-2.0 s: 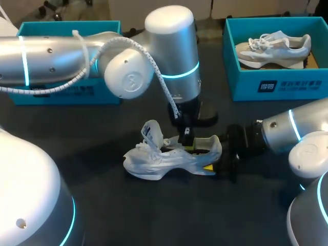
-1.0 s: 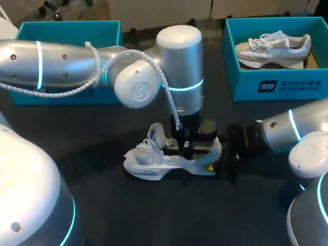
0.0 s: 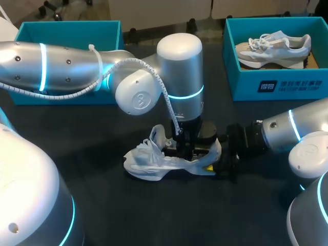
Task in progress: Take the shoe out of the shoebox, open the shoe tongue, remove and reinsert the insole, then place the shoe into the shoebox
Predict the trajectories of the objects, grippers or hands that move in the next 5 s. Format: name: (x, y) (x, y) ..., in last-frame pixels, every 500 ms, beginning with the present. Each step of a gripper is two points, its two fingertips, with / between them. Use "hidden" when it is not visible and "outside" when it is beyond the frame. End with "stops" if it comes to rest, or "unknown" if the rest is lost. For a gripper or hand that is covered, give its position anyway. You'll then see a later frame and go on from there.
blue and black insole: (175, 155) (175, 155) (175, 155) (175, 155) (176, 153) (177, 151) (179, 150) (183, 149) stops
robot's left gripper: (189, 158)/(186, 166) (187, 159)/(186, 163) (187, 161)/(186, 162) (185, 161)/(185, 162) (183, 154)/(183, 155) (181, 147)/(181, 148) (185, 143)/(185, 143) (191, 143)/(190, 145) (194, 136)/(190, 151) (195, 139)/(193, 151) (196, 139)/(195, 153)

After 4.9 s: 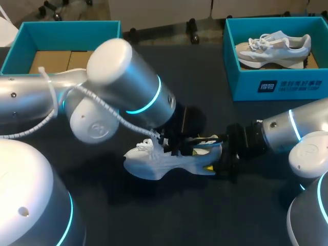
blue and black insole: (183, 150) (183, 150) (184, 148) (189, 142) (196, 133) (208, 119) (233, 96) (233, 96) (236, 90) (242, 65) (246, 53)
robot's left gripper: (196, 138)/(194, 153) (197, 138)/(197, 152) (199, 138)/(199, 151) (202, 144)/(202, 146) (208, 131)/(208, 133) (231, 105)/(232, 107) (254, 81)/(254, 83) (254, 81)/(254, 83) (257, 71)/(258, 72) (259, 35)/(261, 35) (259, 13)/(260, 12)

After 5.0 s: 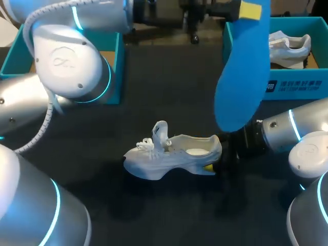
blue and black insole: (246, 53) (229, 54) (211, 55) (210, 56) stops
robot's left gripper: (259, 13)/(260, 12) (237, 15)/(237, 14) (221, 9)/(221, 8) (219, 12)/(219, 11) stops
robot's right gripper: (204, 168)/(203, 149) (204, 168)/(203, 149) (204, 168)/(203, 149) (204, 168)/(203, 149) (205, 170)/(204, 148) (207, 166)/(206, 145) (206, 163)/(207, 140) (204, 160)/(207, 138) (202, 161)/(206, 138) (208, 159)/(211, 135) (208, 156)/(210, 133)

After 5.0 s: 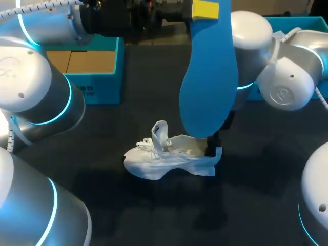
white sneaker: (172, 157) (172, 157) (172, 157) (172, 157) (172, 157) (172, 157) (173, 152) (174, 148) (177, 145) (180, 143) (183, 141)
robot's right gripper: (208, 156)/(210, 133) (207, 156)/(209, 133) (207, 156)/(208, 132) (200, 146)/(198, 124) (190, 149)/(188, 128) (187, 149)/(186, 142) (185, 149)/(185, 148) (194, 148)/(194, 147) (192, 146)/(193, 145) (192, 147)/(193, 147) (197, 144)/(198, 144)

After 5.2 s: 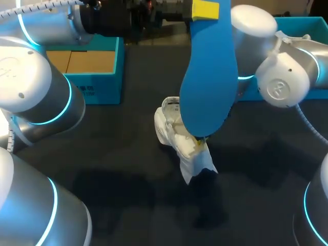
white sneaker: (184, 140) (182, 140) (179, 143) (177, 145) stops
blue and black insole: (209, 57) (209, 57) (209, 57) (209, 57) (209, 57) (209, 57) (209, 57) (209, 57) (209, 57) (209, 57) (202, 55)
robot's left gripper: (219, 12)/(219, 11) (219, 12)/(219, 11) (219, 12)/(219, 11) (219, 12)/(219, 11) (219, 12)/(219, 11) (219, 12)/(219, 11) (219, 12)/(219, 11) (219, 12)/(219, 11) (219, 12)/(219, 11) (219, 12)/(219, 11) (211, 14)/(210, 14)
robot's right gripper: (197, 144)/(198, 144) (194, 147)/(195, 147) (189, 150)/(190, 150) (184, 154)/(188, 154) (177, 145)/(198, 149) (178, 134)/(199, 142) (196, 113)/(211, 127) (204, 110)/(214, 125) (219, 77)/(222, 98) (224, 68)/(224, 92) (224, 67)/(224, 91)

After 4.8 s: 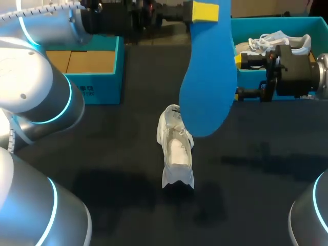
blue and black insole: (209, 58) (192, 49) (176, 50) (177, 51) (177, 51) (176, 60) (181, 73) (188, 78) (199, 73) (208, 70) (211, 77)
robot's left gripper: (218, 14)/(218, 13) (197, 24)/(197, 25) (182, 40)/(181, 42) (179, 41)/(179, 44) (181, 46)/(180, 49) (179, 64)/(179, 66) (177, 85)/(178, 87) (193, 88)/(193, 89) (207, 87)/(207, 88) (212, 90)/(211, 91) (200, 79)/(193, 92)
robot's right gripper: (224, 67)/(224, 91) (224, 67)/(224, 91) (224, 67)/(224, 90) (224, 67)/(224, 90) (224, 67)/(224, 90) (225, 65)/(225, 89) (224, 53)/(224, 78) (211, 52)/(213, 75) (207, 57)/(208, 68) (209, 62)/(209, 63) (212, 74)/(212, 75)

